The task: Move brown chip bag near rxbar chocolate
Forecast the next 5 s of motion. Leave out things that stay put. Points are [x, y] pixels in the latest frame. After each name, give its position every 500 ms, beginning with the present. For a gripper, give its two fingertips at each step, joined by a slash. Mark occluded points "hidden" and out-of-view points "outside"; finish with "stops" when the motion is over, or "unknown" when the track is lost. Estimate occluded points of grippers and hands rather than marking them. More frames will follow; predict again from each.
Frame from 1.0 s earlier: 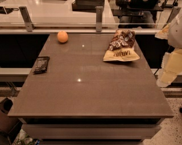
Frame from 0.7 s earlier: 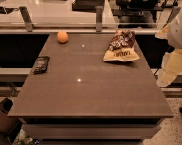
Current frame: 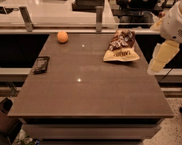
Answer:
robot gripper with yellow fingers: [151, 72]/[151, 29] [138, 60]/[145, 25] [130, 54]/[139, 25] [125, 52]/[135, 26] [121, 49]/[130, 27] [118, 52]/[126, 31] [115, 55]/[123, 35] [114, 55]/[119, 42] [114, 54]/[117, 48] stops

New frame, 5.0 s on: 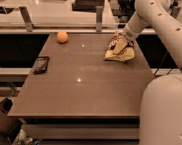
brown chip bag: [120, 47] [122, 44] [129, 35] [134, 26] [132, 25] [127, 30] [117, 41] [106, 50] [94, 53] [83, 55] [80, 55]
robot gripper with yellow fingers: [115, 54]/[117, 48] [117, 49]/[119, 44] [125, 37]/[127, 31] [130, 27]/[131, 21] [128, 27]/[129, 20] [123, 31]/[124, 25] [115, 42]/[115, 35] [106, 51]/[106, 44] [94, 54]/[94, 47] [83, 56]/[84, 49] [79, 57]/[80, 50]

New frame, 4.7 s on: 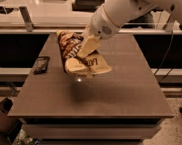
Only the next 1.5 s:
robot gripper with yellow fingers: [80, 57]/[80, 50] [79, 57]/[80, 50] [78, 56]/[79, 48] [77, 55]/[78, 46]

